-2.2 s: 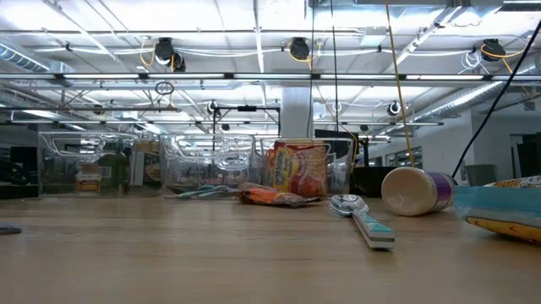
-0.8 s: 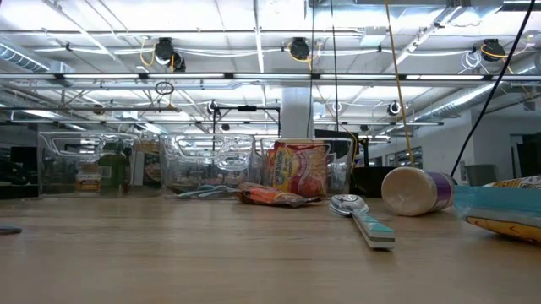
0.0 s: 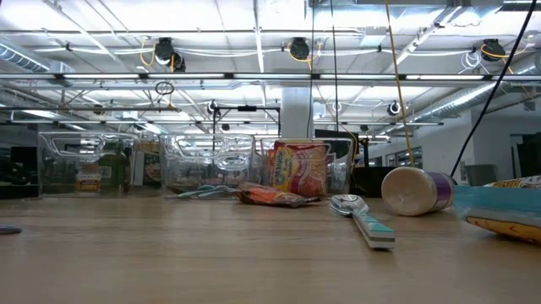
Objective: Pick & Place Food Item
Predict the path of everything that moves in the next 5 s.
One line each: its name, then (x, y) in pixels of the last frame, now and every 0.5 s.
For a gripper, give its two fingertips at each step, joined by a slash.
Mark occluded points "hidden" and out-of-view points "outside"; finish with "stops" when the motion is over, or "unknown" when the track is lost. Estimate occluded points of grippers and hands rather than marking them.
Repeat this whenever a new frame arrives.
metal spoon with teal handle: hidden hidden hidden hidden hidden hidden (228, 58) (234, 95) (229, 141) (217, 165) (211, 171)
robot's left gripper: outside outside outside outside outside outside (230, 29)/(233, 27) (230, 104)/(233, 104) (216, 143)/(219, 143) (212, 169)/(215, 168) (215, 174)/(217, 173)
robot's right gripper: outside outside outside outside outside outside outside outside outside outside outside/(363, 5)

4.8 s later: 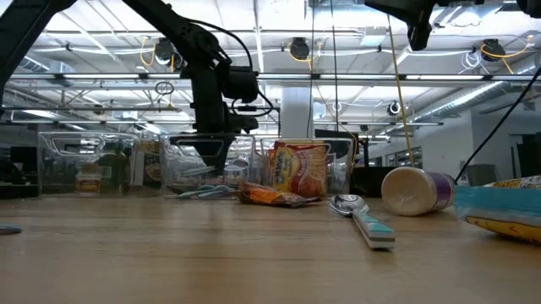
metal spoon with teal handle: (213, 169) (207, 179) (207, 184) (209, 185) stops
robot's left gripper: (215, 174)/(217, 173) (211, 183)/(213, 183) (208, 188)/(216, 187) (219, 145)/(230, 140) (237, 18)/(243, 6) outside outside outside outside outside outside
robot's right gripper: outside/(365, 2) outside/(358, 12) outside/(357, 14) outside/(357, 14) outside/(357, 10) outside/(355, 9) outside/(345, 14) outside outside outside/(465, 8) outside

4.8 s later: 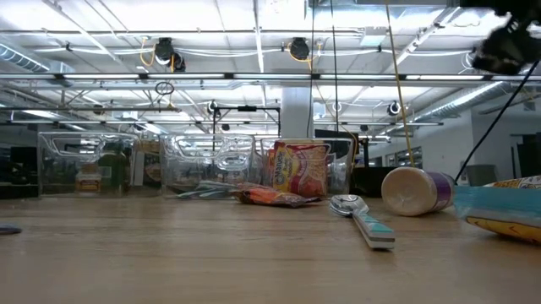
yellow and blue ramen packet: (522, 209) (522, 209) (522, 209) (522, 209) (508, 141) (453, 70) (371, 35) (336, 47) (302, 42) (309, 56) (312, 61)
robot's left gripper: outside outside outside outside outside outside outside outside outside (291, 1)/outside (294, 27)/(308, 15)
robot's right gripper: outside/(536, 53) outside outside outside outside outside (369, 22)/(369, 22) (334, 12)/(334, 12) (311, 18)/(311, 18) (311, 25)/(311, 25) (312, 27)/(312, 27)

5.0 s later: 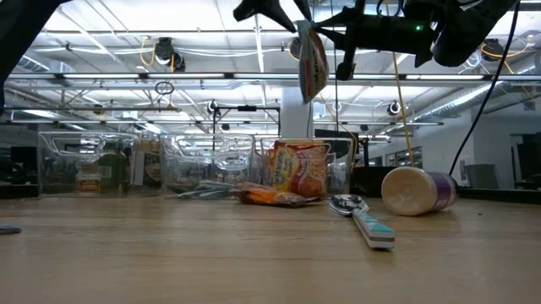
yellow and blue ramen packet: (312, 61) (308, 62) (307, 58) (287, 41) (254, 13) (262, 9) (269, 5) (276, 3) (276, 2) (273, 2) (270, 6)
robot's left gripper: (294, 27)/(308, 15) (298, 44)/(306, 38) (304, 39)/(305, 38) (279, 4)/(279, 4) outside outside outside outside outside outside outside
robot's right gripper: (312, 27)/(312, 27) (312, 27)/(312, 27) (311, 21)/(310, 25) outside outside outside outside outside outside outside outside

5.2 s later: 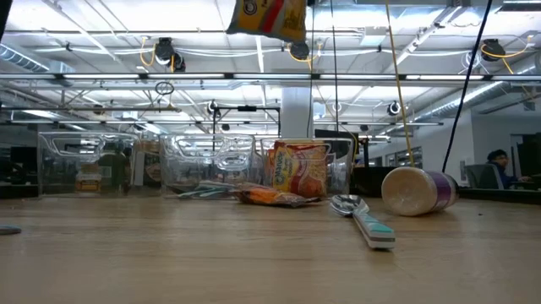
yellow and blue ramen packet: (269, 8) (280, 56) (291, 103) (294, 124) (297, 144) (297, 152) (301, 159) stops
robot's right gripper: outside (281, 24)/(281, 24) (286, 78)/(286, 78) (289, 98)/(289, 98) (293, 118)/(293, 118) (294, 125)/(294, 125) (298, 133)/(298, 133) (297, 131)/(298, 133) (293, 106)/(295, 111) (322, 14)/(323, 21) outside

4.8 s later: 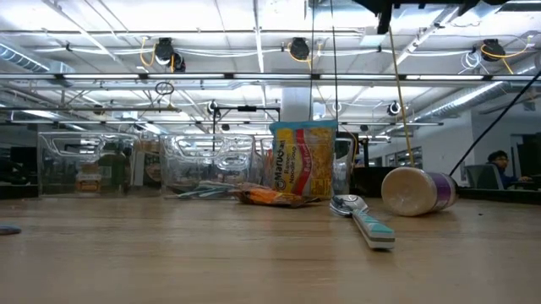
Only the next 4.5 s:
robot's left gripper: outside outside outside (70, 65)/(63, 34) outside outside outside outside outside outside
robot's right gripper: outside outside outside (355, 19)/(346, 37) (373, 48)/(364, 64) (372, 54)/(362, 68) (373, 55)/(363, 69) (373, 56)/(363, 70) (367, 61)/(358, 74) (362, 56)/(354, 69)

